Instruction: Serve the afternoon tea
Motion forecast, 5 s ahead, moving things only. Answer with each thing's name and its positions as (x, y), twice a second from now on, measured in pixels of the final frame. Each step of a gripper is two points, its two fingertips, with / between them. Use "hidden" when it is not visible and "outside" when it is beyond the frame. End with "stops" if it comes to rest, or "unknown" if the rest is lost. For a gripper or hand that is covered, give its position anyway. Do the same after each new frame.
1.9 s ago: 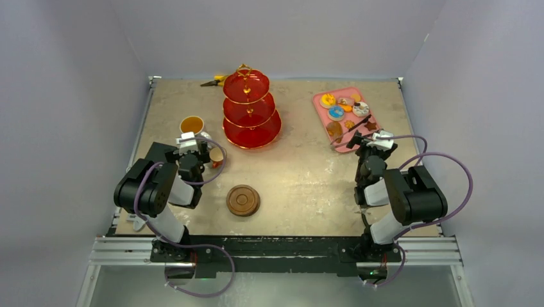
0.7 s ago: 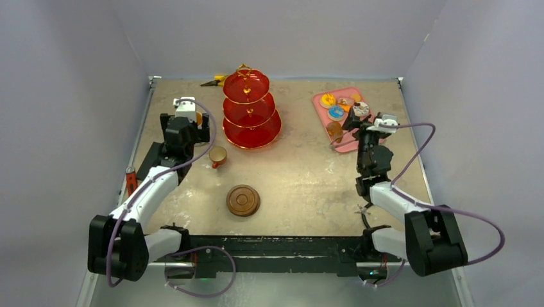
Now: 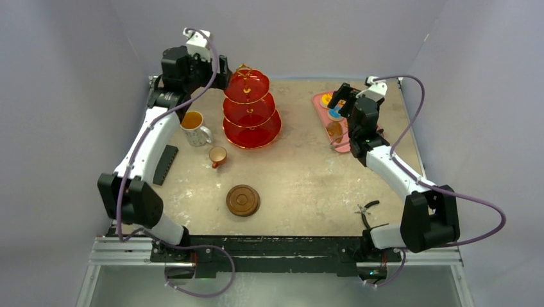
red three-tier cake stand: (250, 111) (250, 111) (250, 111) (261, 126) (268, 138) (267, 142) (267, 142) (264, 144) (264, 148) stops
round wooden coaster stack: (243, 200) (243, 200) (243, 200) (243, 200) (240, 198) (226, 191) (221, 188) stops
robot's left gripper: (206, 67)/(232, 73) (233, 71)/(252, 80) (250, 70)/(256, 74) (270, 81)/(272, 82) (275, 96)/(276, 97) (274, 101)/(275, 102) (272, 101)/(274, 103) (271, 103)/(272, 104) (267, 109)/(268, 111) (272, 110)/(277, 118) (261, 88)/(277, 107)
robot's right gripper: (336, 93)/(358, 101) (323, 98)/(347, 103) (289, 143)/(311, 141) (274, 188)/(288, 182) (260, 211)/(266, 205) (238, 202)/(243, 196) (238, 191)/(239, 190) (261, 174)/(266, 170) (306, 130)/(314, 130) (307, 96)/(312, 96) (309, 106)/(314, 106)

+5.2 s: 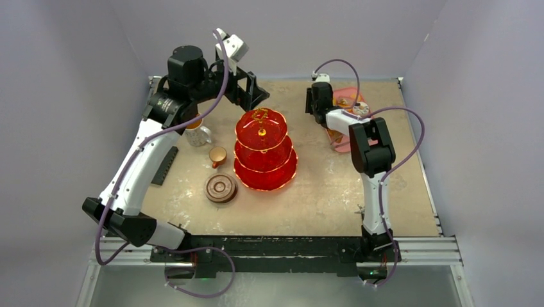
pink tray of pastries: (348, 120) (348, 120) (348, 121) (343, 126) (332, 136) (329, 137) (329, 137) (334, 141) stops
black-tipped metal tongs: (356, 134) (356, 134) (356, 135) (353, 138) (349, 145) (348, 147) (349, 147) (356, 150) stops
robot's left gripper: (249, 75)/(269, 94) (233, 63)/(257, 78) (221, 53)/(248, 66) (219, 52)/(247, 64) (219, 55)/(246, 67) (221, 57)/(248, 70) (222, 57)/(248, 71) stops
robot's right gripper: (309, 105)/(316, 105) (310, 104)/(319, 104) (308, 108)/(317, 108) (300, 120)/(307, 119) (297, 145)/(303, 143) (333, 122)/(343, 126) (357, 146)/(361, 149) (359, 148)/(368, 156) (378, 143)/(385, 152) (375, 155)/(381, 163) (372, 158)/(376, 164)

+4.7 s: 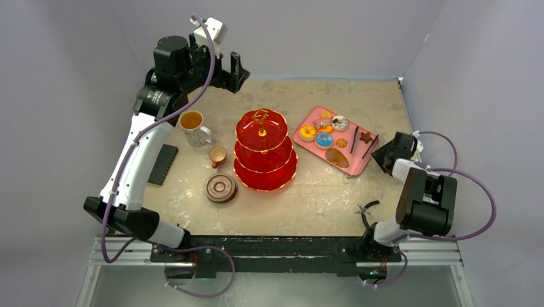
pink tray of pastries: (335, 141) (334, 140) (333, 139) (334, 139) (339, 128) (342, 120) (342, 120) (342, 119) (342, 119) (342, 121) (342, 124)
black-tipped metal tongs: (359, 151) (358, 150) (357, 149) (357, 149) (362, 138) (365, 130) stops
yellow donut: (308, 133) (306, 132) (305, 131) (306, 131) (311, 121) (316, 114) hidden hidden hidden hidden hidden
robot's right gripper: (374, 155)/(379, 162) (370, 157)/(374, 162) (368, 153)/(373, 158) (366, 157)/(369, 160) (374, 146)/(374, 146) (374, 135)/(382, 139) (306, 94)/(317, 96) (289, 105)/(299, 106) (292, 113)/(301, 114) (294, 118)/(304, 119) (296, 121)/(305, 122)

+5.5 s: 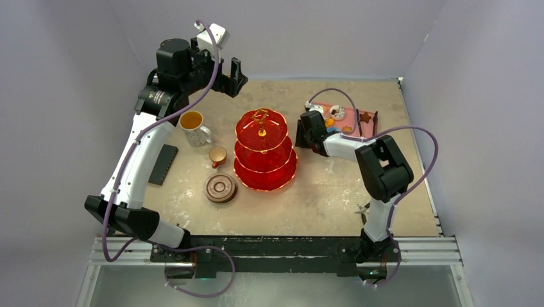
black-tipped metal tongs: (366, 135) (367, 136) (367, 137) (367, 137) (366, 133) (351, 118) (316, 98) (291, 91) (274, 94) (268, 97) (265, 103)
robot's left gripper: (222, 64)/(247, 78) (222, 64)/(247, 78) (231, 74)/(253, 88) (230, 74)/(252, 89) (230, 74)/(252, 89) (234, 75)/(254, 93) (248, 77)/(256, 112) (262, 80)/(260, 92) (262, 83)/(256, 92) (259, 81)/(256, 85) (255, 79)/(254, 79)
robot's right gripper: (298, 140)/(306, 141) (301, 129)/(313, 129) (356, 121)/(367, 125) (358, 128)/(368, 131) (362, 127)/(364, 128) (344, 115)/(344, 115) (300, 86)/(300, 86) (270, 91)/(270, 90) (255, 95)/(255, 95) (250, 98)/(250, 98) (247, 98)/(257, 88)

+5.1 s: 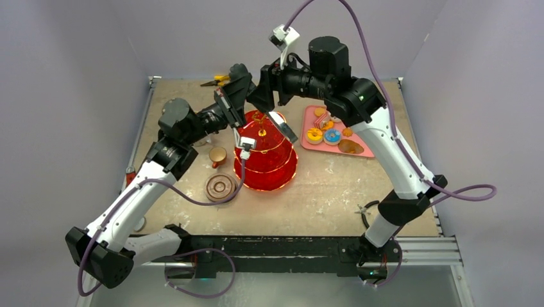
black-tipped metal tongs: (264, 103) (261, 86) (259, 82) (266, 99) (267, 100) (267, 105) (267, 108) (268, 108) (269, 96) (273, 81) (279, 76)
robot's left gripper: (253, 77)/(253, 77) (244, 63)/(245, 64) (240, 67)/(241, 69) (257, 107)/(257, 109) (259, 110)/(259, 112) (258, 111)/(259, 113) (259, 114)/(259, 116) (260, 114)/(261, 116) (257, 96)/(263, 123) (235, 68)/(253, 99) (252, 30)/(271, 50)
robot's right gripper: (246, 97)/(259, 86) (278, 73)/(300, 54) (282, 87)/(303, 57) (267, 136)/(265, 93) (260, 141)/(251, 102) (267, 136)/(266, 96) (256, 133)/(253, 96) (256, 132)/(251, 104) (254, 121)/(252, 99) (269, 92)/(272, 78) (268, 92)/(272, 77)

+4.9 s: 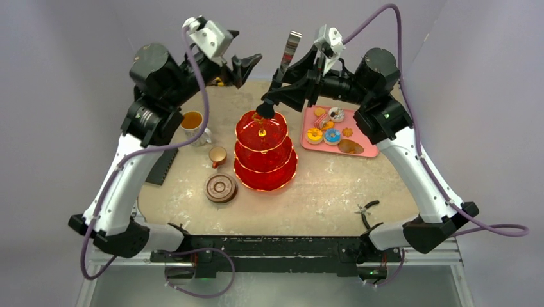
black-tipped metal tongs: (279, 75) (281, 79) (291, 81) (309, 81) (312, 96) (315, 111) (317, 121) (318, 121) (320, 120) (316, 129) (313, 138)
yellow donut: (314, 136) (314, 136) (314, 136) (314, 136) (314, 136) (314, 136) (315, 136) (316, 135) (315, 134) (305, 144) (299, 154)
robot's left gripper: (241, 32)/(261, 53) (274, 38)/(291, 59) (273, 35)/(293, 59) (249, 37)/(280, 70) (215, 39)/(249, 62) (184, 64)/(215, 74) (187, 74)/(217, 82) (189, 75)/(218, 84) stops
robot's right gripper: (268, 92)/(272, 77) (267, 91)/(271, 77) (264, 85)/(268, 75) (290, 79)/(299, 74) (315, 100)/(327, 98) (318, 100)/(333, 99) (310, 104)/(327, 103) (315, 109)/(323, 109) (319, 108)/(326, 108) (310, 121)/(317, 120) (302, 132)/(309, 131)

